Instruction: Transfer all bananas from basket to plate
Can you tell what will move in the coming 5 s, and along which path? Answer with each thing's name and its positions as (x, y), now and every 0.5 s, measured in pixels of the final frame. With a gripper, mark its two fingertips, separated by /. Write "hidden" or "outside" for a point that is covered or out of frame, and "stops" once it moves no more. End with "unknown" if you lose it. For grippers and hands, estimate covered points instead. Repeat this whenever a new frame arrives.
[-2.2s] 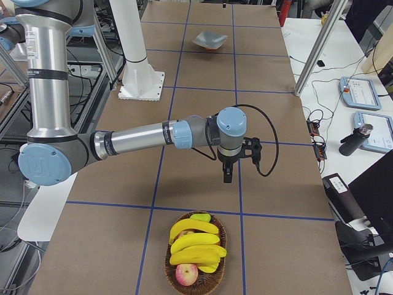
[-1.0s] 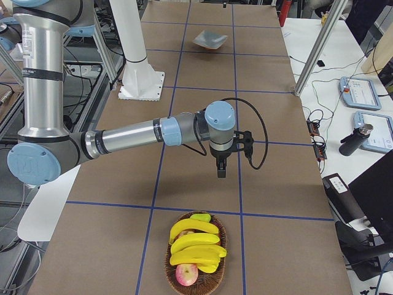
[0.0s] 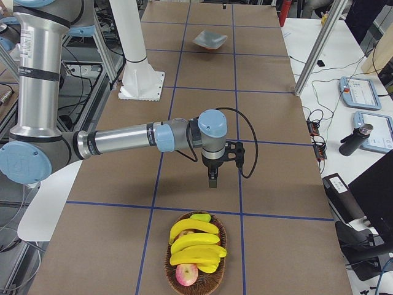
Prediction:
yellow banana: (192, 227) (192, 227) (192, 227) (192, 227) (192, 227) (192, 227) (192, 227) (192, 226) (192, 226) (193, 218) (197, 195)
robot's right gripper: (211, 168)/(211, 187) (200, 175)/(202, 193) (191, 189)/(193, 206) (187, 200)/(187, 217) (186, 206)/(187, 222) (187, 208)/(189, 225) (187, 214)/(189, 230) (185, 216)/(187, 231) (184, 220)/(186, 229) (184, 212)/(185, 220) (194, 188)/(196, 196)

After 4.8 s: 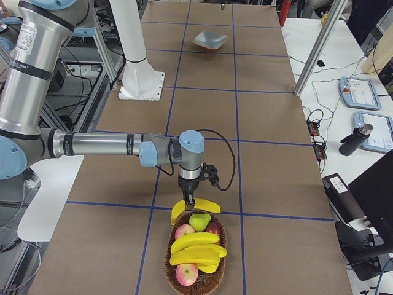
yellow banana: (194, 206) (205, 169) (216, 131) (227, 93) (225, 80) (224, 69) (222, 59) (223, 56) stops
robot's left gripper: (223, 5)/(223, 9) (229, 9)/(230, 13) (239, 18)/(240, 20) (243, 27)/(245, 27) (239, 35)/(241, 33) (233, 42)/(234, 39) (230, 47)/(232, 43) (228, 49)/(230, 46) (226, 52)/(228, 49) stops
robot's right gripper: (189, 196)/(191, 205) (211, 167)/(213, 175) (225, 129)/(228, 136) (220, 92)/(224, 98) (216, 71)/(219, 76) (215, 60)/(217, 65) (216, 55)/(218, 61) (216, 53)/(219, 58) (216, 51)/(218, 56) stops

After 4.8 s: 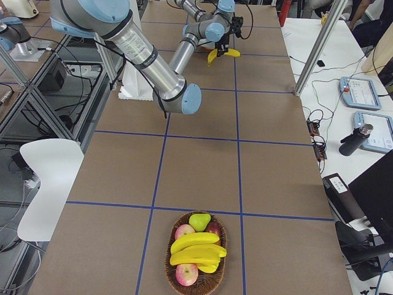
yellow banana: (222, 53) hidden hidden hidden (212, 35) (213, 35) (213, 36) (214, 37) stops
robot's left gripper: (226, 53)/(226, 52) (225, 53)/(226, 51) (220, 47)/(221, 46) (219, 36)/(220, 35) (218, 34)/(218, 34) (216, 34)/(216, 34) (215, 34)/(216, 34) (215, 32)/(215, 31) (216, 31)/(217, 30) (224, 29)/(225, 28) (228, 29)/(230, 28)
robot's right gripper: (216, 50)/(218, 56) (212, 50)/(217, 62) (214, 63)/(218, 76) (217, 73)/(220, 86) (226, 83)/(227, 97) (230, 89)/(231, 103) (230, 90)/(231, 104) (232, 94)/(232, 107) (235, 101)/(235, 114) (238, 126)/(238, 141) (225, 165)/(225, 183)

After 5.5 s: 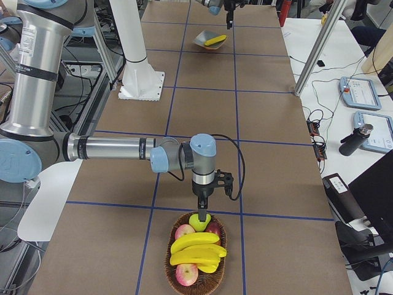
yellow banana: (194, 240) (194, 240) (194, 240) (195, 240) (197, 237) (205, 220) (212, 204) (222, 183) (232, 154) (232, 120) (233, 87)
robot's left gripper: (228, 29)/(230, 27) (228, 28)/(230, 27) (228, 28)/(230, 26) (228, 27)/(229, 26) (228, 26)/(229, 24) (228, 26)/(229, 24) (228, 26)/(229, 24) (229, 27)/(231, 25) (235, 29)/(238, 27) (237, 37)/(240, 35) (230, 45)/(231, 42)
robot's right gripper: (204, 202)/(203, 221) (197, 221)/(196, 240) (195, 227)/(195, 245) (195, 232)/(194, 243) (199, 230)/(199, 238) (201, 226)/(201, 235) (206, 204)/(207, 213) (228, 168)/(229, 176) (240, 124)/(239, 130) (235, 95)/(234, 102) (233, 77)/(232, 84)

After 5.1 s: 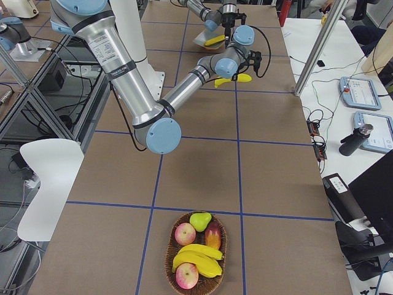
yellow banana: (233, 79) (231, 74) (228, 69) (227, 67) (226, 66) (223, 65) hidden hidden hidden hidden (217, 31)
robot's left gripper: (227, 48)/(227, 44) (219, 56)/(216, 50) (214, 59)/(211, 52) (213, 61)/(208, 54) (213, 63)/(208, 55) (213, 64)/(209, 57) (213, 64)/(209, 58) (211, 65)/(210, 62) (210, 63)/(209, 60) (208, 54)/(207, 52) (214, 37)/(215, 36)
robot's right gripper: (233, 74)/(233, 80) (231, 68)/(230, 74) (228, 62)/(227, 68) (226, 59)/(225, 66) (223, 59)/(222, 65) (221, 57)/(220, 64) (219, 57)/(218, 63) (219, 56)/(218, 63) (220, 52)/(218, 68) (226, 61)/(224, 76) (231, 66)/(229, 82)

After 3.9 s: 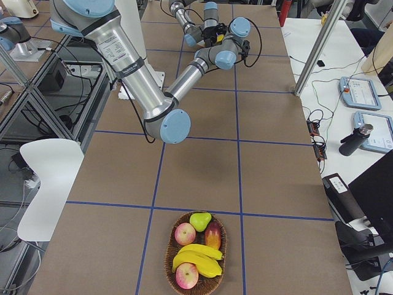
yellow banana: hidden hidden (217, 31) (215, 30) (211, 28) (210, 30) (209, 32) (209, 34) stops
robot's left gripper: (211, 64)/(209, 61) (207, 56)/(206, 54) (213, 41)/(213, 40) (213, 31)/(215, 31) (209, 29)/(211, 30) (207, 29)/(209, 31) (207, 31)/(209, 34) (206, 31)/(208, 36) (207, 31)/(210, 36) (214, 30)/(216, 35) (218, 31)/(220, 35)
robot's right gripper: (220, 52)/(218, 66) (224, 58)/(222, 73) (230, 65)/(228, 81) (232, 71)/(230, 86) (233, 74)/(230, 89) (234, 76)/(232, 91) (234, 77)/(231, 92) (233, 76)/(231, 91) (233, 78)/(230, 93) (237, 84)/(234, 99) (244, 100)/(240, 116)

